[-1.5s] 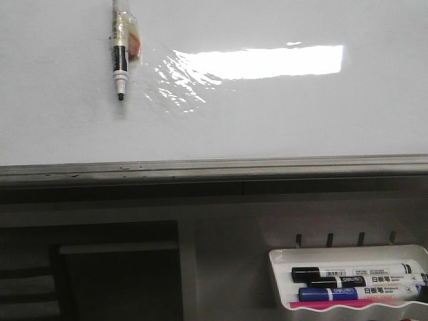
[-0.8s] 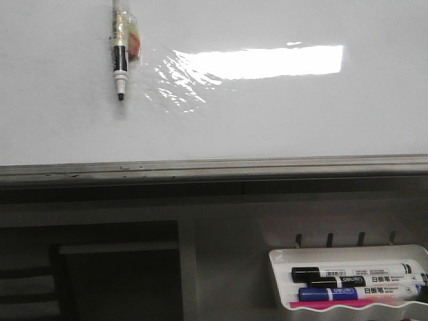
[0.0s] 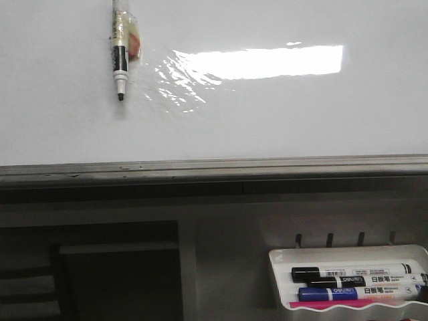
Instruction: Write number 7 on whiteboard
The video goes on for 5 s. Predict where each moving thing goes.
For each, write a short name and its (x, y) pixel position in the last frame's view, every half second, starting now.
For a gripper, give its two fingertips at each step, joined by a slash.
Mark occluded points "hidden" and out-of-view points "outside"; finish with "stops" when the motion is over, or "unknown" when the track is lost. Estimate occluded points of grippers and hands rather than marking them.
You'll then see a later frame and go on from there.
black whiteboard marker with taped red magnet: (122, 41) (122, 41) (122, 41) (122, 41) (122, 41) (122, 41) (123, 41) (127, 40) (132, 36) (226, 64) (243, 60)
left gripper: outside outside outside outside outside (114, 47)/(59, 60) (140, 56)/(101, 64) (135, 57)/(111, 59) (136, 59)/(107, 56) (207, 107)/(134, 112) (225, 102)/(147, 118)
right gripper: outside outside outside outside outside outside outside outside outside (341, 0)/(352, 19) (253, 15)/(284, 72)

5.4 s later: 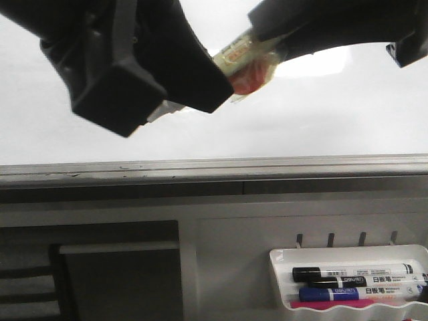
black whiteboard marker with taped red magnet: (242, 58) (266, 32) (380, 3) (302, 1) (253, 18) (276, 15) (280, 58) (271, 74) (273, 48) (273, 42) (268, 44)
left gripper: (223, 100)/(144, 119) (160, 7)/(117, 0) outside outside outside outside outside outside (227, 97)/(201, 90) (221, 119)/(229, 106) (213, 139)/(259, 119)
right gripper: (254, 25)/(280, 51) (274, 9)/(298, 27) outside outside (254, 9)/(267, 17) (279, 5)/(294, 13) (284, 47)/(298, 55) (274, 63)/(294, 75) (283, 24)/(310, 36) (281, 16)/(311, 28) (281, 18)/(310, 31)

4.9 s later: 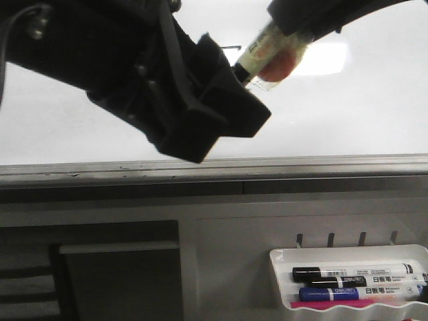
black whiteboard marker with taped red magnet: (272, 45) (252, 41) (190, 28) (112, 39) (122, 56) stops
left gripper: (213, 144)/(262, 123) (214, 119)/(245, 104) (179, 83)/(181, 77) (127, 70)/(100, 74) (135, 84)/(112, 86) (156, 76)/(107, 87) (60, 0)/(33, 0) outside outside outside outside
right gripper: (276, 20)/(308, 33) (304, 8)/(318, 23) (321, 0)/(324, 17) outside outside outside outside outside outside outside outside

